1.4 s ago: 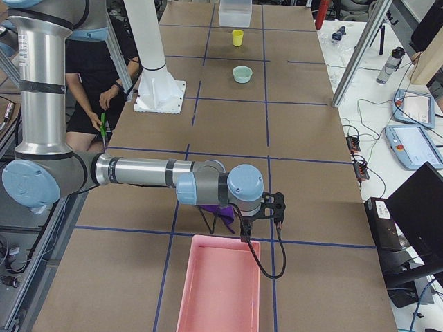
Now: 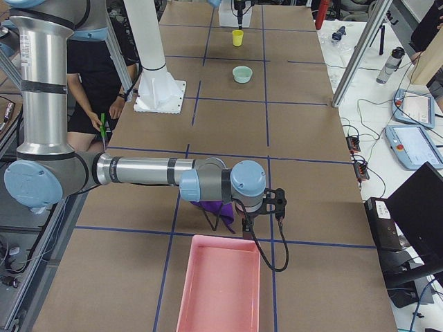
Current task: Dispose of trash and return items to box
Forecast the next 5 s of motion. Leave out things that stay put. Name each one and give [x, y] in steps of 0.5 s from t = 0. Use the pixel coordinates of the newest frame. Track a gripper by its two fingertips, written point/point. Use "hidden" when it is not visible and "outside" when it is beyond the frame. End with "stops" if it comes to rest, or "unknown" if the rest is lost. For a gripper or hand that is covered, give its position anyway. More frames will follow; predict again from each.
yellow cup: [237, 38] [237, 38] [237, 38] [237, 37] [238, 35] [243, 24] [251, 12] [258, 1] hidden hidden hidden
green-handled reacher tool: [103, 132] [101, 132] [100, 132] [99, 132] [98, 131] stops
robot's left gripper: [240, 27]/[240, 32] [238, 31]/[237, 36] [237, 33]/[237, 37] [237, 36]/[237, 37] [238, 33]/[238, 33] [242, 22]/[242, 22] [252, 9]/[251, 9] outside outside stops
robot's right gripper: [249, 207]/[248, 232] [249, 207]/[248, 232] [249, 207]/[248, 232] [249, 205]/[248, 231] [251, 195]/[253, 219] [250, 192]/[251, 216] [245, 183]/[246, 205] [229, 182]/[231, 202] [219, 181]/[223, 200] [211, 184]/[216, 201] [211, 191]/[213, 201]

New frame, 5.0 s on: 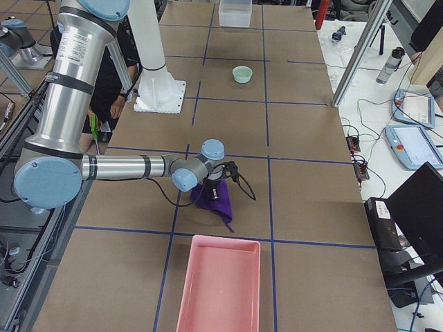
yellow cup: hidden hidden [252, 0] [245, 2] [239, 5] [235, 7] [235, 9] [235, 12] [235, 14] stops
purple cloth: [213, 199] [217, 191] [222, 183] [228, 176] [235, 168] [240, 164] [243, 167] [244, 171] [246, 176] [246, 186] [239, 225]
robot's left gripper: outside outside outside outside [235, 3]/[235, 3] [235, 8]/[234, 8] [234, 10]/[234, 10] [234, 15]/[234, 15] [237, 14]/[236, 16] [244, 4]/[240, 9] outside
robot's right gripper: [211, 191]/[213, 201] [214, 189]/[214, 191] [221, 179]/[222, 181] [229, 162]/[230, 164] [235, 153]/[235, 155] [238, 154]/[238, 156] [241, 157]/[241, 159] [244, 160]/[244, 162] [244, 163]/[244, 165] [242, 170]/[243, 172] [237, 202]/[237, 204]

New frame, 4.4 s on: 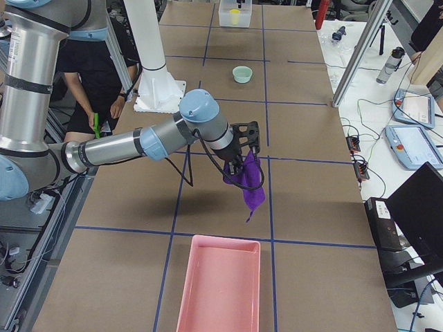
pale green bowl: [242, 74] [242, 74] [242, 74] [242, 74] [242, 74] [242, 74] [242, 74] [242, 74] [241, 74] [244, 68] [254, 46]
purple cloth: [247, 180] [240, 219] [234, 256] [228, 277] [223, 296] stops
robot's left gripper: [243, 6]/[239, 11] outside [254, 4]/[253, 9] [251, 20]/[251, 24] [247, 33]/[248, 37] [242, 49]/[244, 53] [239, 61]/[241, 66] [238, 68]/[240, 74] [239, 72]/[239, 74] [241, 66]/[241, 67] [252, 44]/[252, 44]
robot's right gripper: [243, 168]/[243, 170] [238, 194]/[238, 196] [230, 246]/[231, 248] [220, 273]/[221, 278] [233, 248]/[234, 276] [246, 216]/[247, 243] [247, 199]/[248, 224] stops

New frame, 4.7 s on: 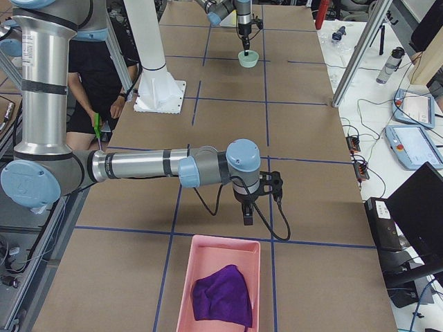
pale green bowl: [248, 59] [257, 38] [263, 18] hidden hidden hidden hidden [235, 8] stops
robot's left gripper: [246, 58]/[246, 58] [256, 36]/[257, 36] [263, 17]/[263, 17] [265, 1]/[265, 1] outside outside outside outside outside outside outside
robot's right gripper: [248, 197]/[249, 221] [248, 198]/[249, 222] [246, 204]/[248, 227] [240, 211]/[242, 236] [240, 212]/[240, 237] [241, 210]/[242, 235] [241, 208]/[242, 233] [241, 207]/[243, 232] [243, 206]/[244, 231] stops

